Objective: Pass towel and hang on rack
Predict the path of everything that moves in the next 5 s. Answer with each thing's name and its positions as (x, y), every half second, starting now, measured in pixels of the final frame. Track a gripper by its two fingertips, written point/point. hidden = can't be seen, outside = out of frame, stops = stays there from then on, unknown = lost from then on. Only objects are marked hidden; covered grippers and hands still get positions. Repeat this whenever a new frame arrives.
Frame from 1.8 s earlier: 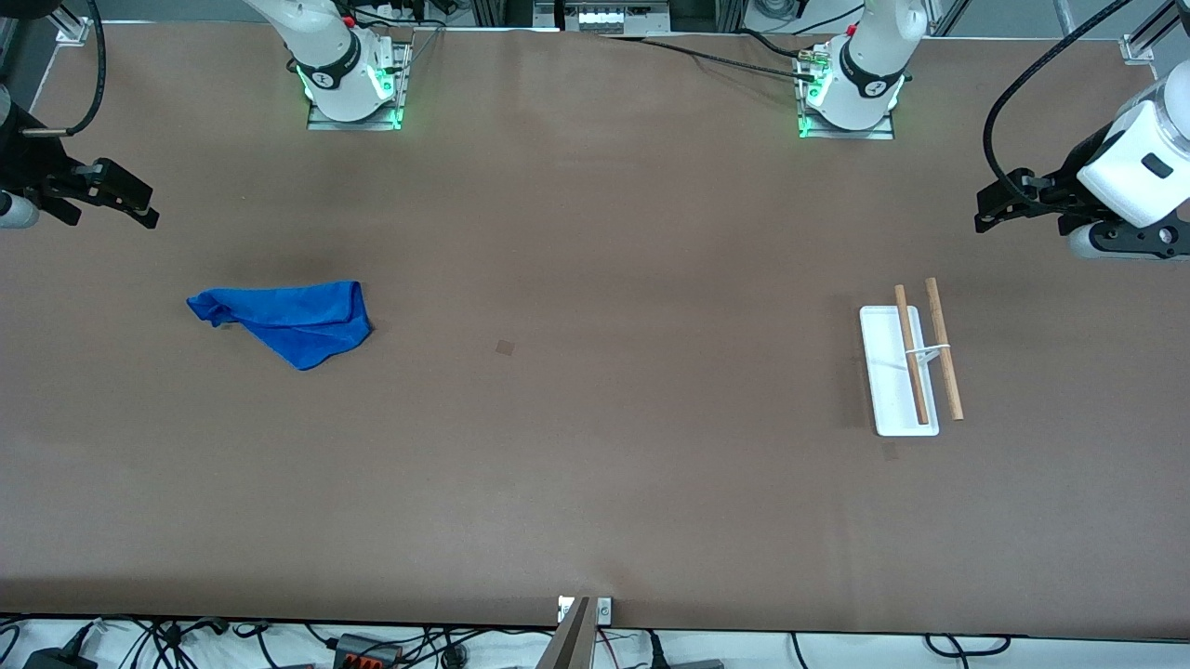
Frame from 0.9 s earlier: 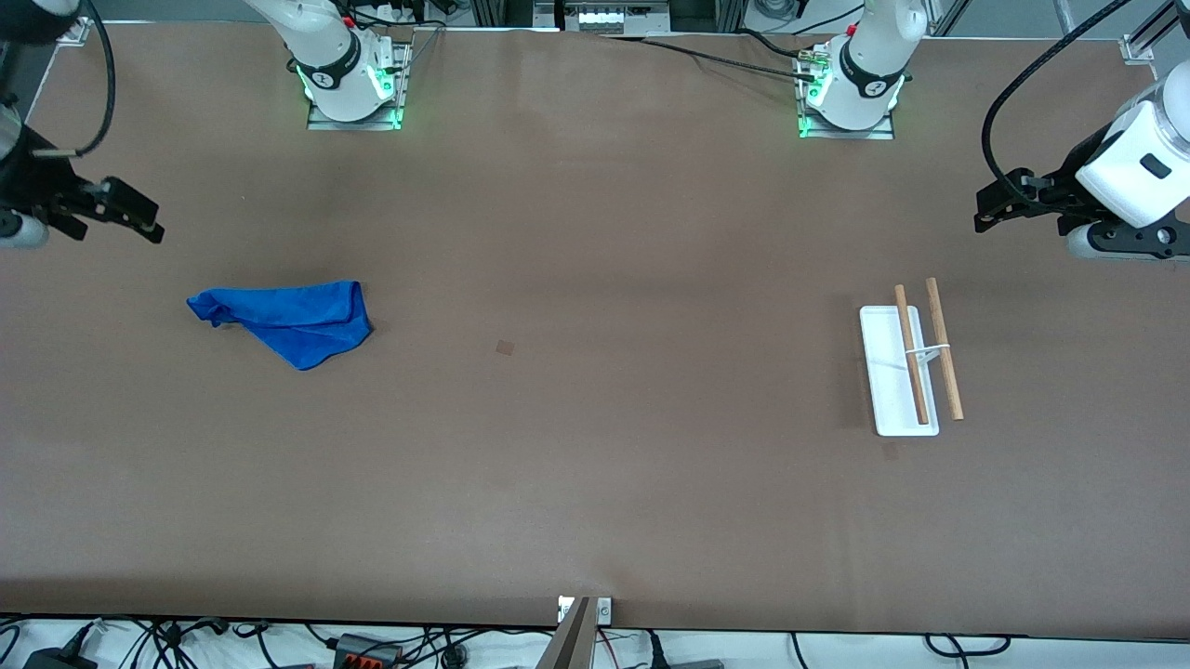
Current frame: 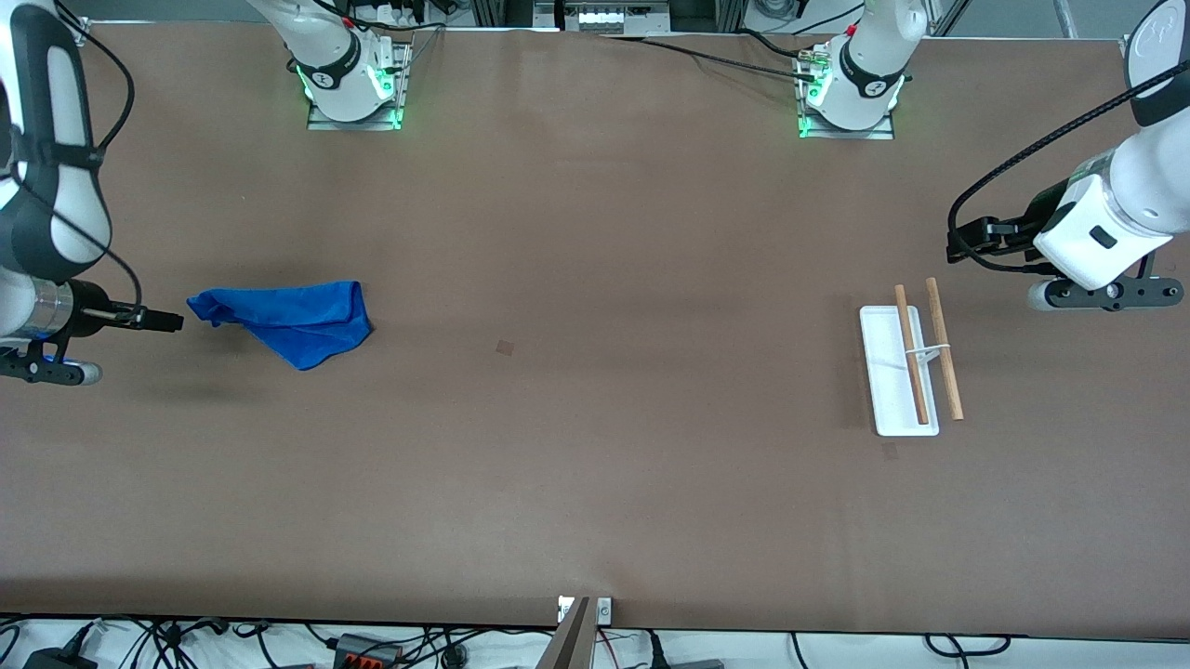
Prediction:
blue towel: (297, 320) (297, 320) (297, 320) (297, 320) (297, 320) (298, 320) (299, 319) (325, 321) (405, 331) (483, 339) (530, 324)
robot's left gripper: (952, 255)/(1022, 254) (949, 254)/(1019, 253) (944, 253)/(1015, 253) (942, 253)/(1012, 253) (934, 251)/(1004, 253) (931, 251)/(1002, 253) (929, 250)/(1000, 252) (929, 251)/(1000, 253) (931, 252)/(1002, 253) (885, 271)/(947, 283) (795, 312)/(830, 355)
robot's right gripper: (122, 313)/(177, 323) (150, 307)/(198, 320) (166, 295)/(196, 320) (186, 283)/(209, 313) (197, 283)/(216, 312) (210, 290)/(220, 305) (218, 300)/(219, 300) (179, 316)/(180, 316) (282, 322)/(283, 321) (453, 293)/(454, 292) (563, 255)/(564, 253)

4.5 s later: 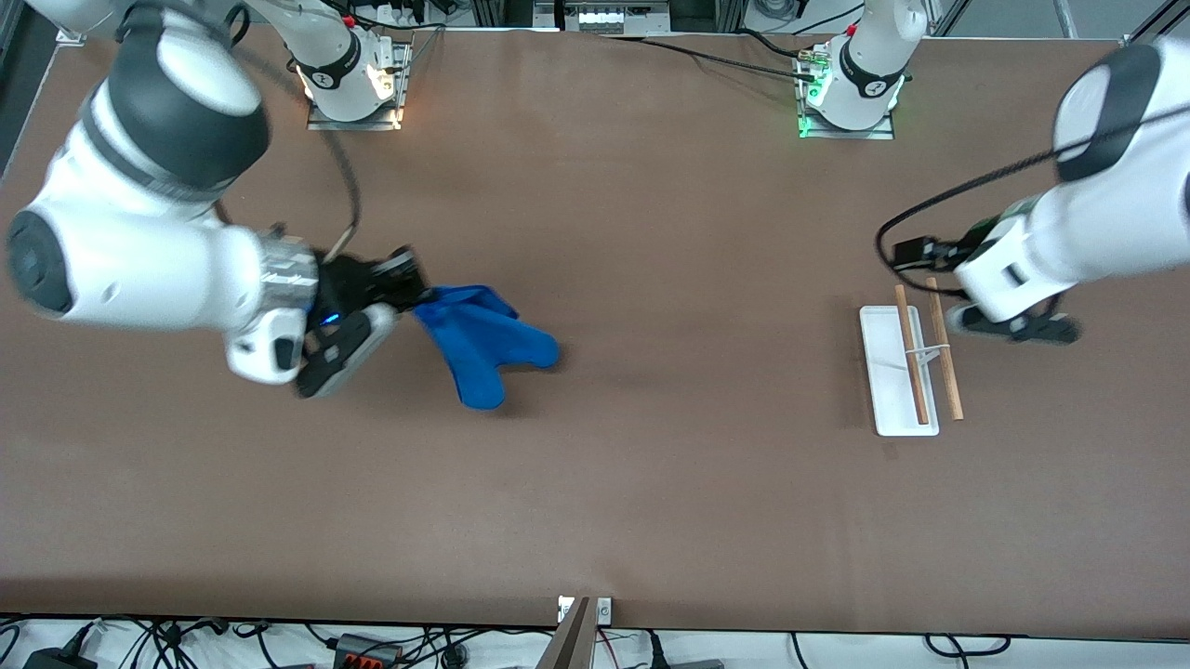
blue towel: (480, 340) (526, 325) (573, 310) (612, 298) (613, 302) (615, 307) (620, 315) (654, 342) (760, 338) (873, 307) (900, 319)
robot's left gripper: (895, 266)/(960, 276) (802, 312)/(839, 352) (717, 296)/(732, 354) (651, 288)/(659, 349) (625, 300)/(632, 357) (622, 319)/(625, 344) (624, 334)/(624, 336) (650, 347)/(650, 348) (771, 335)/(771, 337) (899, 307)/(900, 308) (936, 289)/(938, 289)
robot's right gripper: (440, 298)/(441, 297) (559, 256)/(560, 255) (601, 236)/(602, 234) (618, 251)/(618, 249) (625, 256)/(626, 255) (627, 257)/(628, 255) (627, 257)/(628, 256) (581, 298)/(611, 257) (419, 372)/(468, 328) (289, 412)/(342, 387) (171, 362)/(233, 359)

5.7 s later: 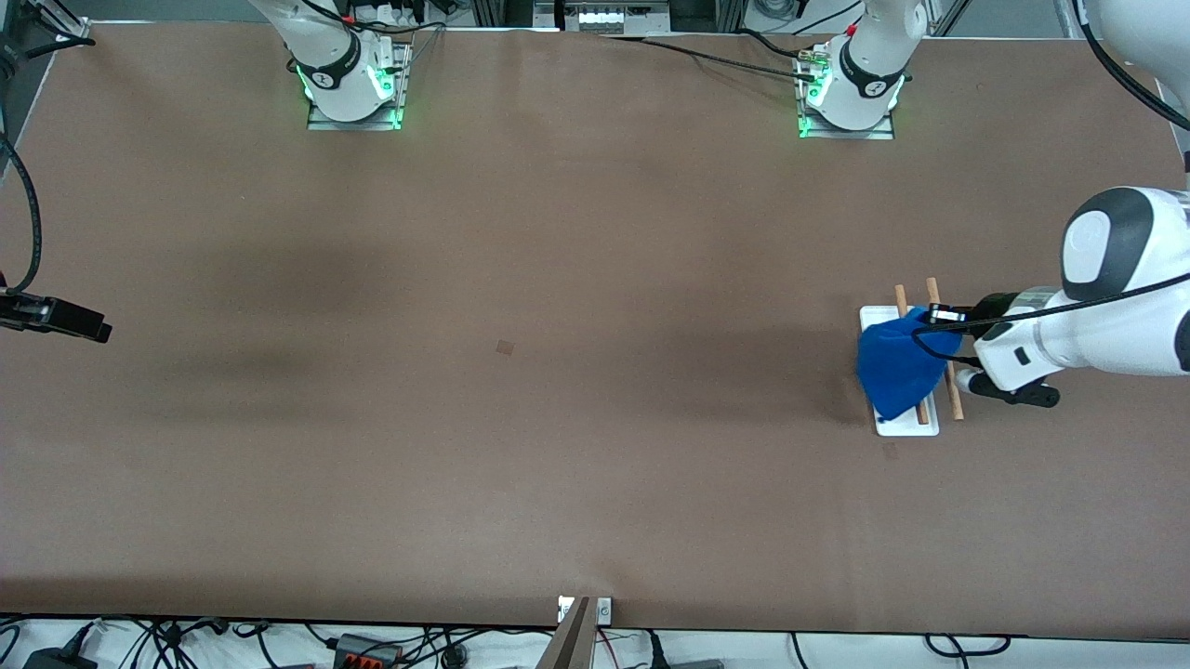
blue towel: (904, 362) (924, 366) stops
robot's left gripper: (927, 319)/(929, 319) (965, 335)/(966, 335) (983, 343)/(985, 343) (982, 344)/(993, 349) (972, 341)/(1004, 353) (979, 328)/(1020, 345) (985, 319)/(1041, 338) (967, 301)/(1033, 316) (978, 274)/(1049, 283) (987, 246)/(1059, 252) (1001, 236)/(1076, 242)
robot's right gripper: (28, 322)/(104, 334) (15, 308)/(90, 324) (24, 294)/(100, 309) (40, 282)/(114, 293) (52, 256)/(125, 266) (51, 231)/(123, 242) (80, 246)/(152, 253) stops

